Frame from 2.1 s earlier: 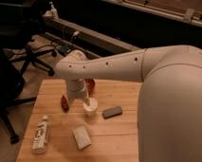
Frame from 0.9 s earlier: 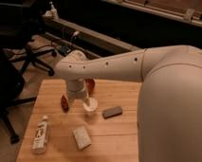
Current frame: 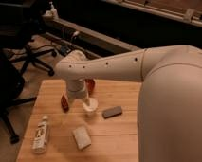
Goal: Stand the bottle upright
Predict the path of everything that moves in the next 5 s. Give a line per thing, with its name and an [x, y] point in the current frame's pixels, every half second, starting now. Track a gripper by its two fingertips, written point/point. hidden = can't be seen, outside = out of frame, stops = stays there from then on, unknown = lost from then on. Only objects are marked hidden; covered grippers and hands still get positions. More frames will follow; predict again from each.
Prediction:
robot's right gripper: [71, 106]/[91, 105] [65, 108]/[84, 105] [48, 115]/[67, 109] [40, 117]/[58, 111] [36, 118]/[54, 112] [36, 119]/[54, 114] [36, 120]/[54, 115] [37, 121]/[55, 117] [38, 120]/[55, 116] [37, 121]/[54, 116] [41, 121]/[52, 117]

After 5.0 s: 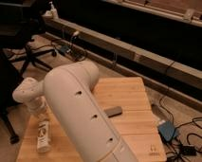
clear plastic bottle with white label: [44, 134] [44, 133] [45, 132] [45, 131] [45, 130] [45, 129] [45, 127] [45, 124] [45, 123] stops
robot's right gripper: [41, 121]/[52, 117] [41, 119]/[52, 116] [41, 117]/[52, 114] [40, 116]/[51, 113] [39, 113]/[50, 110] [39, 112]/[50, 109] [38, 109]/[50, 106] [38, 106]/[49, 104] [38, 106]/[50, 103] stops

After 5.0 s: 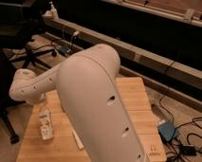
clear plastic bottle with white label: [45, 122] [45, 122] [43, 118] [43, 114] [45, 111] [44, 108] [44, 105] [45, 99] [46, 94] [46, 90] [46, 90]
robot's right gripper: [38, 105]/[50, 102] [38, 105]/[50, 102] [34, 100]/[47, 97] [34, 97]/[46, 94] [36, 96]/[48, 93] [35, 92]/[47, 90] [35, 89]/[46, 86] [36, 84]/[47, 82] [36, 80]/[48, 78] [37, 79]/[48, 76] [37, 79]/[48, 76]

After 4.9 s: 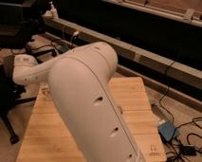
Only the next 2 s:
robot's right gripper: [37, 79]/[48, 76] [37, 79]/[48, 76] [37, 79]/[48, 76] [32, 80]/[53, 75] [31, 80]/[53, 75]

